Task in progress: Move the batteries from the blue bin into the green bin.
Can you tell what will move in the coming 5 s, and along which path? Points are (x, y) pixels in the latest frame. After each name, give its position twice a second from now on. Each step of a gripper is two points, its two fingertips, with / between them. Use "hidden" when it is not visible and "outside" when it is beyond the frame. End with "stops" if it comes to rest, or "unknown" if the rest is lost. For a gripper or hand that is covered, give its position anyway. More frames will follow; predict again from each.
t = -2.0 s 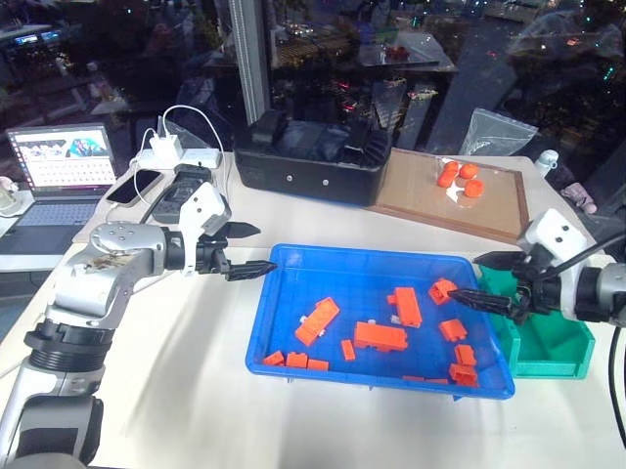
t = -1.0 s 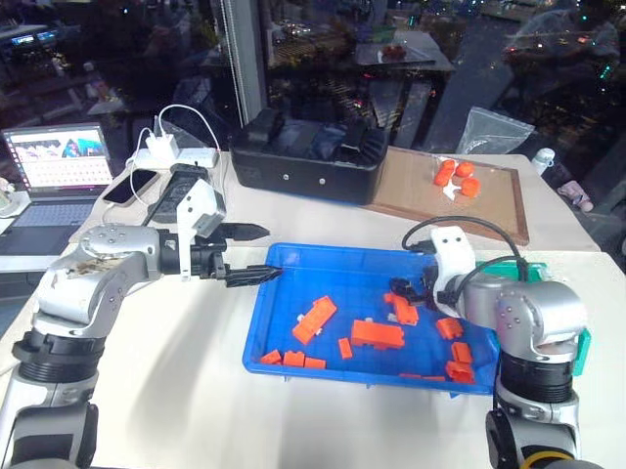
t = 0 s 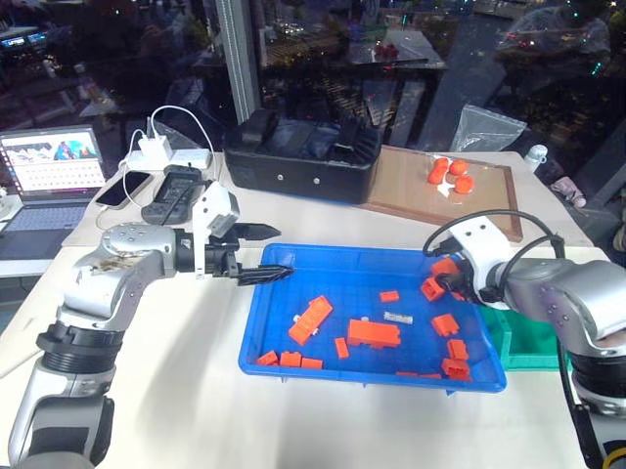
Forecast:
grey battery: (400, 319) (400, 319) (400, 319) (400, 319) (413, 308) (479, 254) (519, 276) (511, 310) hidden hidden hidden
long orange block: (450, 278) (416, 304) (416, 304) (416, 304) (419, 304) (424, 304) (419, 302) (422, 303) stops
large orange block: (376, 334) (376, 334) (376, 334) (376, 334) (376, 334) (380, 335) (377, 334) (377, 334) (380, 335) (380, 334) (407, 300)
left gripper: (282, 233)/(294, 271) (284, 234)/(296, 272) (285, 235)/(298, 273) (282, 237)/(297, 275) (283, 236)/(297, 274) (302, 231)/(311, 273) (319, 256)/(319, 302) (305, 271)/(304, 317) (286, 276)/(286, 321) (286, 273)/(286, 319) (295, 265)/(296, 312)
right gripper: (430, 253)/(435, 279) (424, 237)/(415, 269) (402, 287)/(386, 324) (410, 285)/(406, 312) (417, 294)/(414, 318) (480, 247)/(480, 261) (525, 266)/(520, 282) (478, 292)/(472, 323) (393, 298)/(395, 342) (379, 319)/(378, 348) (412, 287)/(405, 312)

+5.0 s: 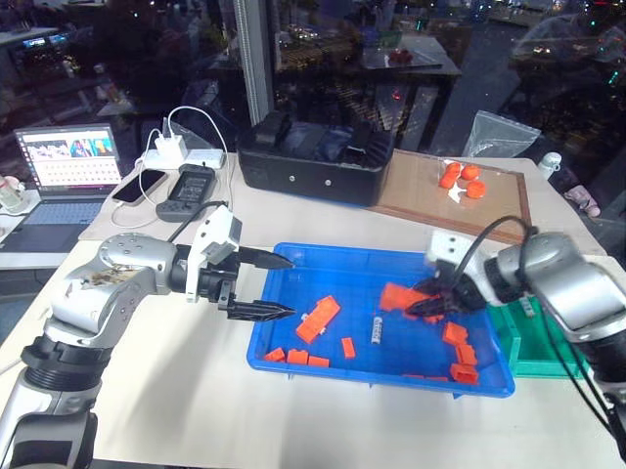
grey battery: (377, 330) (373, 329) (373, 329) (373, 328) (401, 312) (508, 263) (511, 295) (510, 310) (499, 310) hidden hidden
long orange block: (424, 304) (421, 304) (421, 304) hidden hidden (424, 306) (421, 304) (418, 303) (413, 303) stops
large orange block: (407, 300) (426, 278) (423, 278) (423, 278) (423, 279) (425, 280) (422, 279) (419, 278) (414, 278) stops
left gripper: (295, 265)/(296, 312) (299, 266)/(302, 315) (303, 270)/(301, 319) (292, 274)/(290, 324) (288, 280)/(283, 330) (297, 285)/(292, 333) (279, 291)/(278, 338) (276, 285)/(279, 330) (275, 280)/(277, 324) (247, 299)/(253, 342) (237, 305)/(246, 349)
right gripper: (412, 287)/(405, 312) (430, 266)/(422, 287) (391, 286)/(388, 322) (370, 304)/(362, 340) (399, 297)/(390, 326) (507, 253)/(492, 282) (512, 282)/(505, 309) (509, 294)/(507, 324) (433, 244)/(432, 284) (339, 268)/(353, 310) (305, 291)/(324, 326)

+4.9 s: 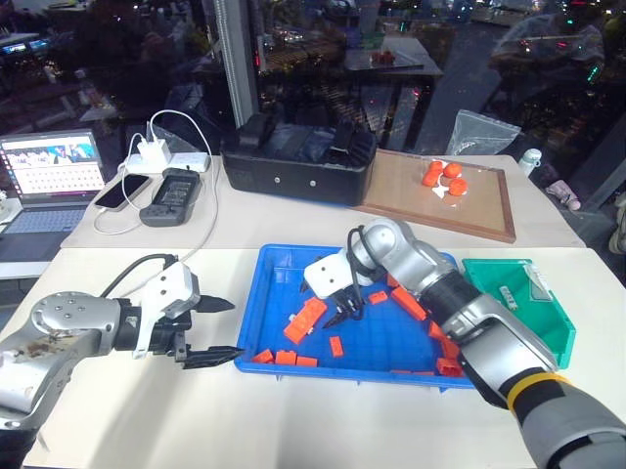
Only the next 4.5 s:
grey battery: (301, 324) (301, 324) (297, 324) (299, 324) (306, 314) (314, 300) (403, 257) (482, 289) (517, 320) (527, 332)
long orange block: (310, 316) (324, 311) (355, 299) (366, 296) (367, 296) (368, 297) (369, 298) (367, 297) (366, 297) (371, 300)
left gripper: (236, 307)/(245, 351) (241, 299)/(250, 343) (248, 294)/(256, 338) (242, 292)/(249, 337) (244, 286)/(251, 331) (249, 279)/(255, 323) (286, 245)/(293, 290) (319, 248)/(321, 293) (312, 236)/(319, 279) (286, 219)/(303, 257)
right gripper: (300, 290)/(322, 327) (325, 293)/(335, 318) (357, 274)/(362, 303) (315, 289)/(329, 327) (305, 289)/(319, 325) (309, 284)/(319, 315) (400, 243)/(398, 273) (489, 269)/(479, 299) (527, 238)/(503, 269) (544, 203)/(507, 232)

